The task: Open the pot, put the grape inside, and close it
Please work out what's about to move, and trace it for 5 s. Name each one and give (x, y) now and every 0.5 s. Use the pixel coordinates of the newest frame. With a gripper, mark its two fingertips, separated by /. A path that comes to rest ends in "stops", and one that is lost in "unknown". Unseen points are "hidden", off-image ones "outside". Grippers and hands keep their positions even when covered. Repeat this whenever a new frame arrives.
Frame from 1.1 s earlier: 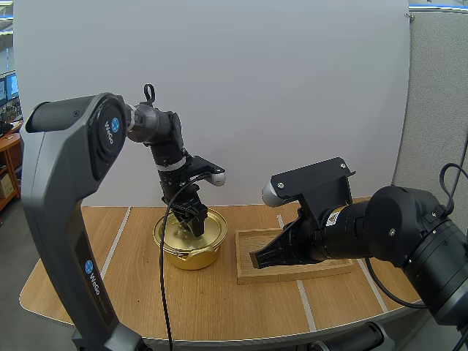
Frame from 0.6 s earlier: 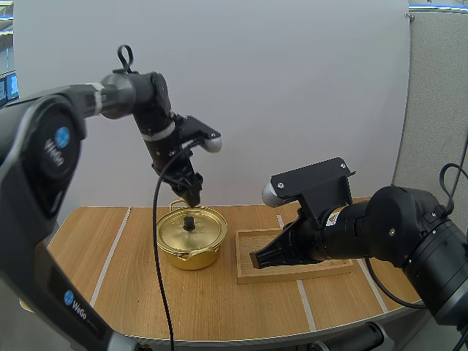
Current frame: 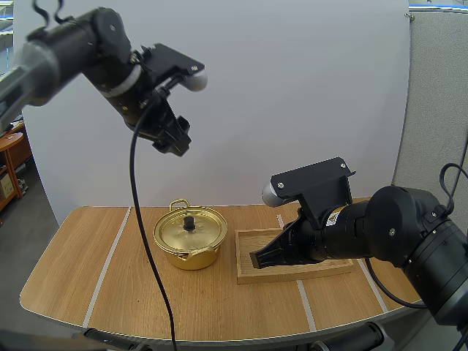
robot's left gripper: (157, 127)/(184, 150) (136, 115)/(168, 135) (137, 165)/(137, 166) (166, 208)/(166, 208) (156, 197)/(156, 197) (138, 191)/(138, 191) (133, 206)/(133, 206) (140, 243)/(140, 243) (145, 256)/(145, 256) stops
robot's right gripper: (281, 243)/(281, 243) (281, 243)/(281, 243) (281, 243)/(281, 243) (281, 243)/(281, 243) (288, 214)/(288, 214) (310, 174)/(310, 174) (310, 209)/(310, 209) (305, 242)/(305, 242) (303, 260)/(303, 260) stops

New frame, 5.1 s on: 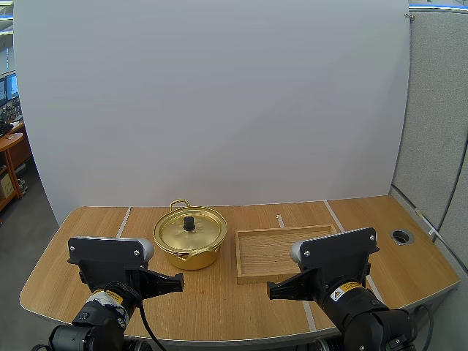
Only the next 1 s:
robot's right gripper: (303, 263)/(303, 263) (314, 264)/(314, 264) (315, 264)/(315, 264)

